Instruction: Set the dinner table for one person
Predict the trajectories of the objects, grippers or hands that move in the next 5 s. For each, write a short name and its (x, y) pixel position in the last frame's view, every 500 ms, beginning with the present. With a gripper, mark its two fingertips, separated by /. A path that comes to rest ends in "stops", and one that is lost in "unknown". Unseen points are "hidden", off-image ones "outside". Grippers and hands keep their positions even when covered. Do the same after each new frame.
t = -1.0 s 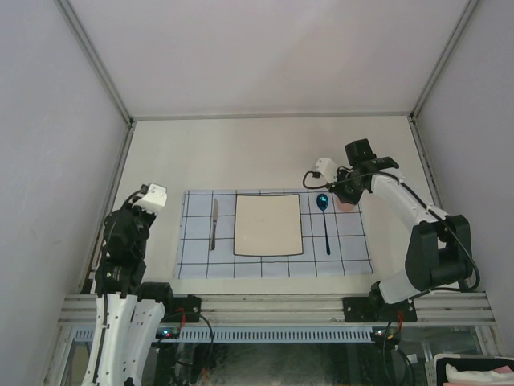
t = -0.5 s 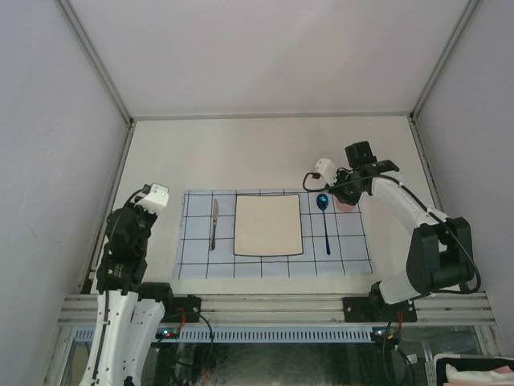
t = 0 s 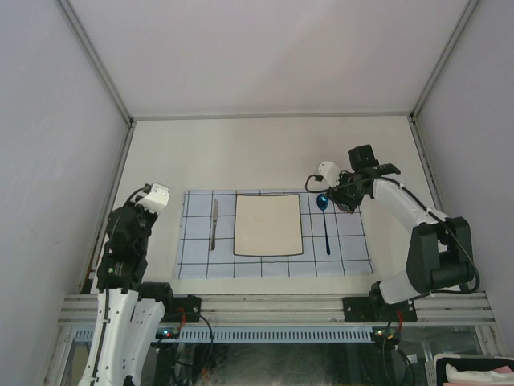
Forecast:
robot's left gripper: (137, 206)/(137, 206) (137, 204)/(138, 204) (131, 191)/(132, 191) (100, 180)/(128, 185) (84, 197)/(117, 199) (89, 201)/(122, 205) (96, 209)/(126, 213) (96, 210)/(136, 207) (116, 211)/(147, 207) (126, 215)/(159, 213) (133, 225)/(162, 218)
robot's right gripper: (340, 208)/(346, 197) (338, 199)/(350, 178) (351, 160)/(380, 140) (382, 153)/(425, 142) (387, 171)/(429, 158) (374, 192)/(410, 173) (371, 207)/(405, 192) (376, 206)/(415, 199) (372, 210)/(409, 204) (364, 213)/(397, 211) (353, 222)/(383, 218)

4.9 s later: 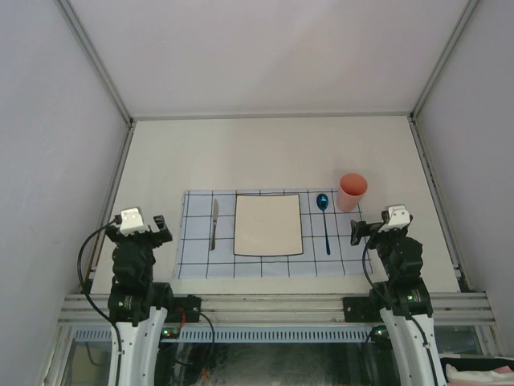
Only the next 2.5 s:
robot's left gripper: (130, 222)/(161, 216) (142, 228)/(170, 223) (142, 223)/(170, 218) (138, 222)/(166, 215) stops
robot's right gripper: (353, 220)/(383, 217) (351, 225)/(380, 221) (357, 221)/(388, 220) (360, 215)/(390, 216) stops

